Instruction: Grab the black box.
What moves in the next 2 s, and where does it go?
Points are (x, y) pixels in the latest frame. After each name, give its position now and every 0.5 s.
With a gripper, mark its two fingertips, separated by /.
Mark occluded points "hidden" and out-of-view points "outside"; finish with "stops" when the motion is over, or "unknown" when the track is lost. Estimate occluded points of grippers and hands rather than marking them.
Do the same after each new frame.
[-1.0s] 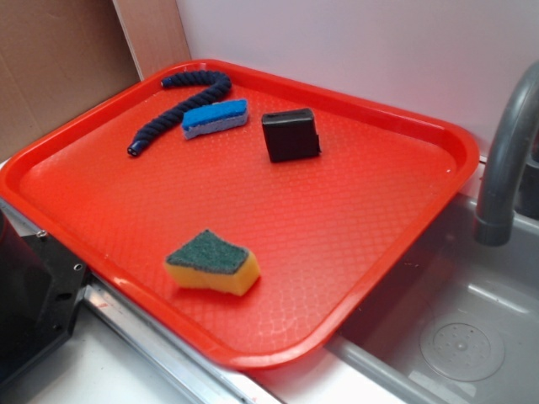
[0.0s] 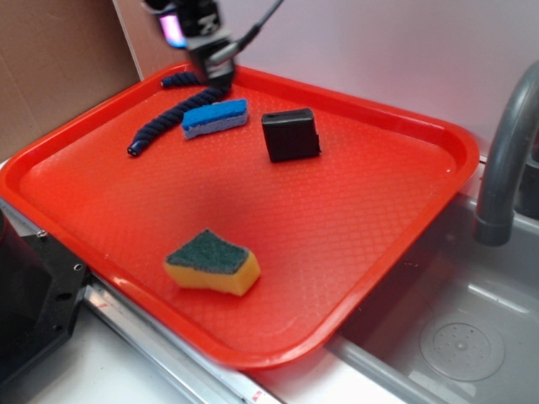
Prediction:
black box: (291, 136) (291, 136) (291, 136) (284, 136) (278, 137)
black robot gripper: (221, 87)/(205, 77) (229, 80)/(210, 69) (300, 144)/(285, 124) (299, 154)/(282, 130) (298, 164)/(278, 136)

